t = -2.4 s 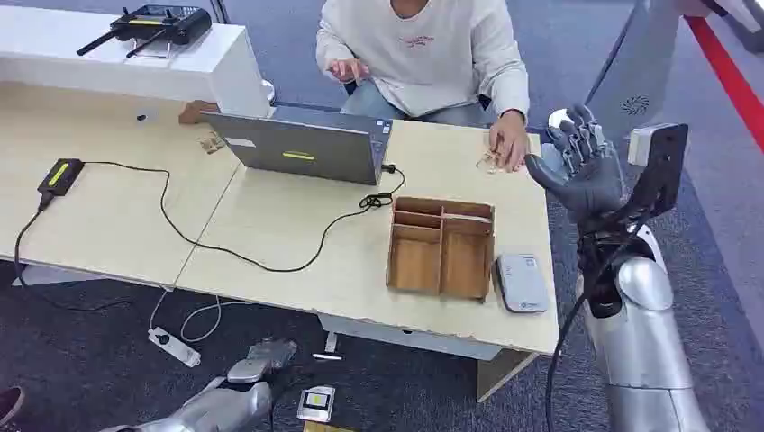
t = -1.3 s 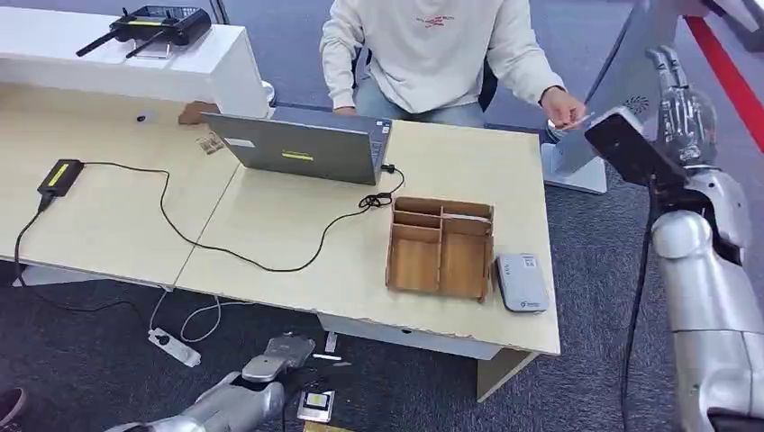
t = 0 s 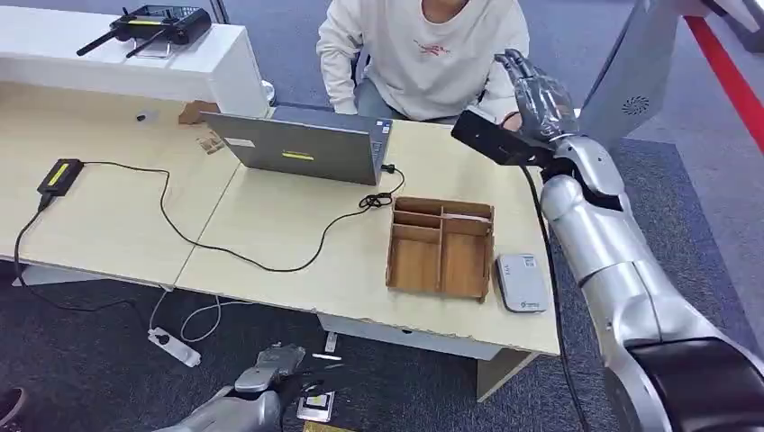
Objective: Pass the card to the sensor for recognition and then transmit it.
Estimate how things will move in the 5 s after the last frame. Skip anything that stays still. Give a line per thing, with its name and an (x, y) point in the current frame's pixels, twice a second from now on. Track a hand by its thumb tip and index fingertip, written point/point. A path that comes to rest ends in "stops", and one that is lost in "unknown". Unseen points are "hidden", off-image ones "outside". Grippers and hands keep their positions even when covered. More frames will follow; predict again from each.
tan printed card: hidden hidden hidden hidden (541, 127) (542, 128) hidden (552, 180) (553, 202) (557, 231) (556, 246)
right robot hand: (501, 124)/(498, 57) (505, 128)/(504, 65) (509, 131)/(511, 72) (517, 132)/(518, 92) (530, 130)/(527, 122) (531, 133)/(528, 125) (541, 143)/(535, 130) (542, 173)/(536, 161) (544, 208)/(539, 198) (550, 237)/(545, 227) (548, 251)/(544, 242)
left robot hand: (298, 370)/(303, 350) (295, 370)/(300, 351) (292, 371)/(296, 351) (291, 371)/(295, 351) (292, 370)/(296, 350) (292, 369)/(296, 349) (286, 371)/(289, 350) (271, 377)/(273, 356) (263, 381)/(263, 360) stops
human hand on the right: (516, 126)/(523, 132) (519, 126)/(527, 132) (523, 125)/(530, 131) (529, 123)/(537, 131) (535, 121)/(544, 134) (527, 112)/(543, 103) (448, 104)/(452, 112) outside outside (446, 119)/(454, 127) (447, 121)/(455, 128)

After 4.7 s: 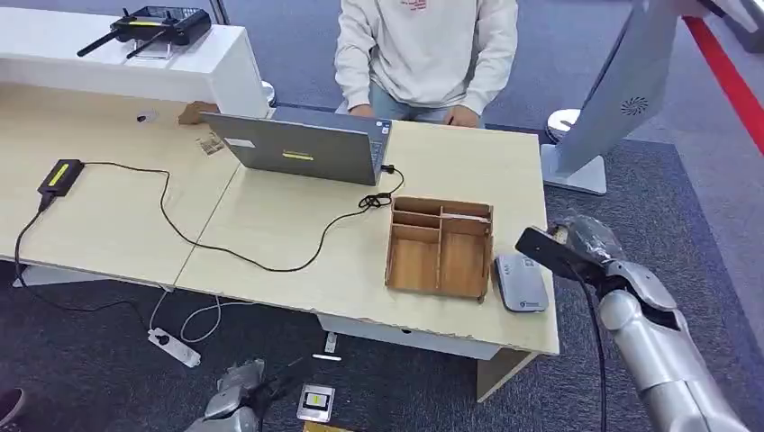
tan printed card: (560, 239) (554, 251) (550, 249) (550, 248) (552, 267) (555, 280) (569, 254) (600, 189) (612, 132) (551, 105) (489, 78)
right robot hand: (553, 243)/(548, 235) (546, 255)/(541, 246) (543, 254)/(537, 246) (543, 254)/(538, 245) (545, 272)/(540, 264) (548, 285)/(542, 276) (560, 260)/(554, 251) (588, 196)/(582, 186) (598, 141)/(593, 129) (541, 117)/(535, 104) (483, 93)/(477, 79)
human hand on the right: (445, 121)/(454, 128) (449, 121)/(456, 129) (449, 121)/(456, 129) (449, 121)/(456, 129) (449, 121)/(456, 129) (450, 123)/(457, 130) (454, 114)/(460, 121) (467, 84)/(469, 94) (477, 63)/(477, 73) (477, 72)/(481, 81) (477, 81)/(485, 88)

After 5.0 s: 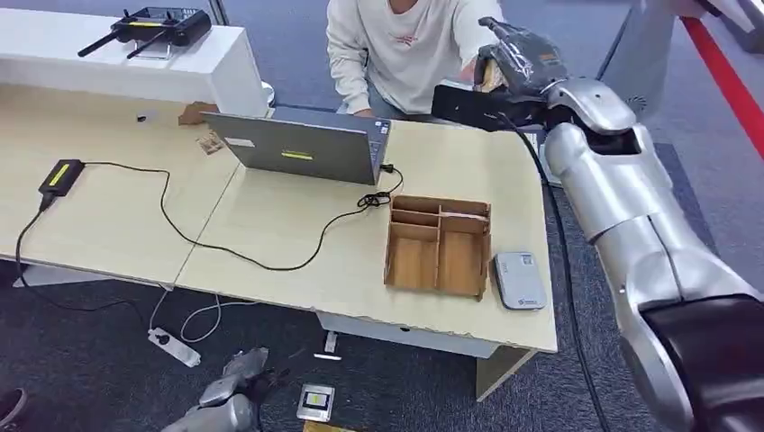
tan printed card: (489, 78) hidden hidden hidden (483, 154) stops
right robot hand: (483, 93)/(477, 79) (472, 118)/(465, 73) (465, 133)/(460, 59) (463, 143)/(461, 64) (457, 196)/(453, 122) (454, 221)/(453, 150) (450, 220)/(456, 150) (443, 221)/(452, 153) (433, 223)/(439, 158) (422, 226)/(426, 164) (424, 226)/(430, 165)
left robot hand: (265, 371)/(266, 350) (264, 373)/(266, 352) (262, 375)/(264, 354) (257, 382)/(256, 361) (251, 387)/(248, 367) (250, 385)/(246, 364) (251, 380)/(248, 359) (253, 377)/(251, 356) stops
human hand on the right: (477, 81)/(485, 88) (464, 97)/(471, 108) (462, 111)/(467, 125) (478, 114)/(480, 130) (458, 114)/(457, 125) outside outside outside outside outside outside

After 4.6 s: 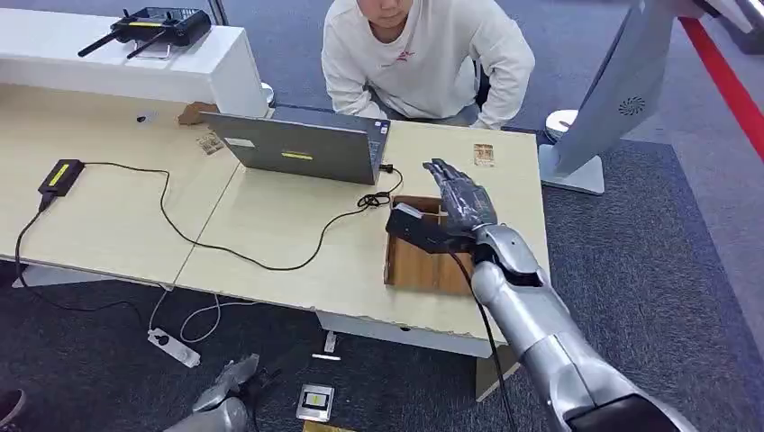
right robot hand: (420, 227)/(424, 165) (426, 225)/(431, 165) (436, 225)/(445, 166) (464, 232)/(479, 177) (474, 234)/(486, 177) (466, 232)/(475, 175) (455, 229)/(461, 172) (444, 227)/(446, 169) (446, 227)/(448, 172) (452, 224)/(451, 191) (459, 221)/(455, 208)

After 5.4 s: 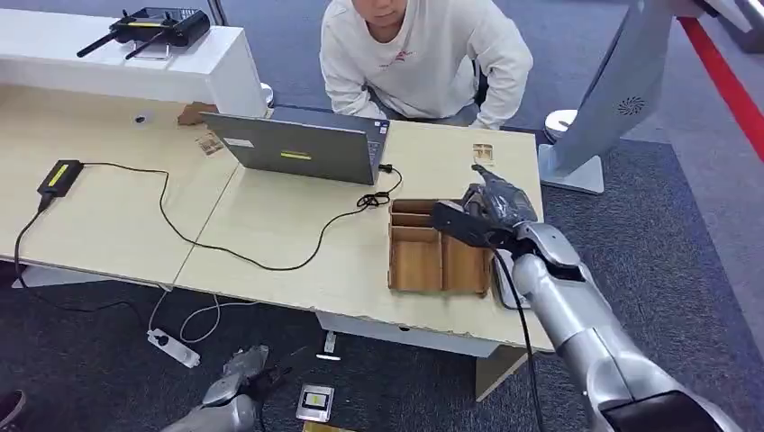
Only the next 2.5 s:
pale printed card: hidden (473, 191) (482, 146) (485, 124) hidden (463, 144)
right robot hand: (467, 216)/(462, 205) (479, 189)/(468, 185) (490, 142)/(478, 139) (493, 122)/(480, 119) (495, 110)/(488, 93) (513, 119)/(519, 48)
human hand on the right: outside outside outside (480, 115)/(494, 117) (464, 109)/(473, 121) (457, 132)/(466, 138)

